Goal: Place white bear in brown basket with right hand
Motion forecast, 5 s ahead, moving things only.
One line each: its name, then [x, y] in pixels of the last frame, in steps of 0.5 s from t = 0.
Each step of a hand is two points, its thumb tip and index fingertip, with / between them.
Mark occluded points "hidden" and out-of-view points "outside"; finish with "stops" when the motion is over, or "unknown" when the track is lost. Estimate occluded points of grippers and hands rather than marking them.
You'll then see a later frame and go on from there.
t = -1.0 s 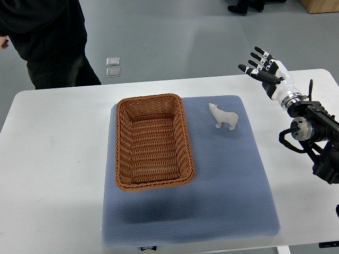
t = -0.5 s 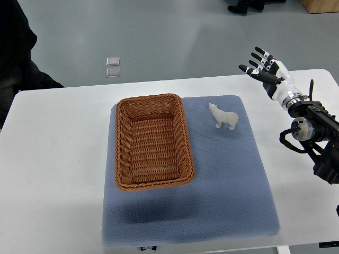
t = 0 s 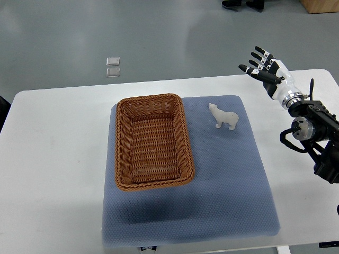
white toy bear: [224, 117] [224, 117] [224, 117] [224, 117] [224, 117] [224, 117] [224, 116] [223, 114] [195, 115] [167, 116] [157, 131]
right robot hand: [239, 66]/[251, 53] [238, 66]/[251, 53] [234, 69]/[245, 53] [231, 93]/[234, 71] [228, 118]/[223, 89] [229, 130]/[220, 100] [229, 124]/[224, 110] [228, 117]/[226, 108] [202, 118]/[198, 108] [176, 119]/[169, 108] [173, 117]/[158, 89]

